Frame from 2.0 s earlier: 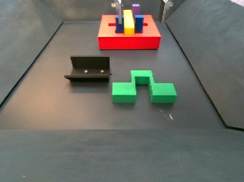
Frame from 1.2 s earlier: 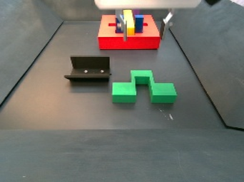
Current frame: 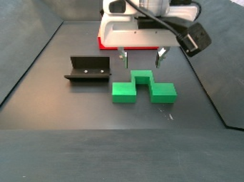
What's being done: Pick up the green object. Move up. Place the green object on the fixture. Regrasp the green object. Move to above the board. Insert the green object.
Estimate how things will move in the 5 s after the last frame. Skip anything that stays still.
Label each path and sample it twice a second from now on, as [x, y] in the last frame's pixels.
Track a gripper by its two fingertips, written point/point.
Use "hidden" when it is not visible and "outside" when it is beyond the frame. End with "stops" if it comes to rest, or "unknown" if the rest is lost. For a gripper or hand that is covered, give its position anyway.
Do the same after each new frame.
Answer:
green arch-shaped block: [144, 88] [144, 88] [144, 88] [144, 88] [148, 89] [151, 91] [154, 90] [158, 78] [156, 71] [155, 57] [153, 46]
gripper: [125, 65]/[155, 66] [127, 70]/[156, 70] [128, 75]/[156, 75] [129, 77]/[156, 77] [137, 77]/[150, 77] [140, 79]/[152, 79] [141, 80]/[154, 80] [144, 67]/[157, 66] [142, 59]/[156, 59] [142, 42]/[157, 42] [143, 28]/[159, 30]

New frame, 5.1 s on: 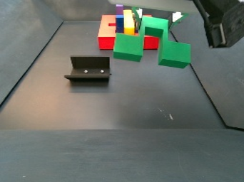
green arch-shaped block: [152, 44] [140, 40] [123, 37] [111, 37] [101, 36] [94, 37] [90, 44] [85, 49] [83, 52] [82, 53] [82, 55]
gripper: [144, 26]/[159, 28] [132, 21]/[148, 24] [117, 17]/[132, 20] [105, 18]/[120, 20] [94, 17]/[108, 19] [86, 17]/[100, 18] [81, 25]/[95, 26] [77, 32]/[90, 32] [74, 37]/[87, 37] [73, 36]/[86, 36] [74, 38]/[87, 38]

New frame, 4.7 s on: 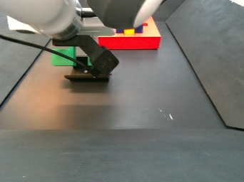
green arch-shaped block: [82, 54] [82, 55] [82, 57] [82, 59] [82, 60] [82, 61] stops
gripper: [73, 35]/[86, 36] [74, 40]/[87, 40] [74, 41]/[87, 41] [74, 41]/[87, 42] [71, 42]/[93, 43] [62, 35]/[91, 37] [54, 31]/[85, 32] [54, 34]/[84, 33] [54, 35]/[83, 32] [55, 34]/[85, 30] [59, 31]/[89, 28]

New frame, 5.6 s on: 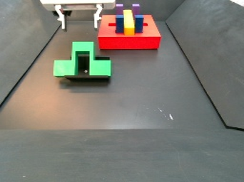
gripper: [65, 29]/[94, 29] [70, 33]/[99, 33] [71, 37]/[99, 37] [68, 39]/[96, 39] [68, 42]/[95, 41] [68, 46]/[95, 45] [69, 49]/[96, 49] [70, 51]/[97, 51] [77, 51]/[90, 50] stops

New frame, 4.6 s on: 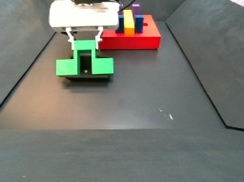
green arch-shaped block: [85, 61] [83, 60] [78, 30] [70, 2] hidden hidden hidden hidden hidden hidden hidden
gripper: [79, 50]/[91, 50] [78, 48]/[90, 48] [72, 21]/[86, 21] outside outside outside outside outside outside outside outside

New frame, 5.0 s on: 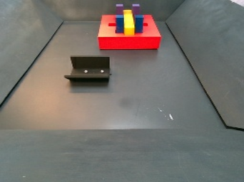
green arch-shaped block: hidden [123, 0] [125, 2] [128, 3] [129, 3] [129, 5] [129, 7] [128, 7] [128, 8] [127, 8] [129, 9]

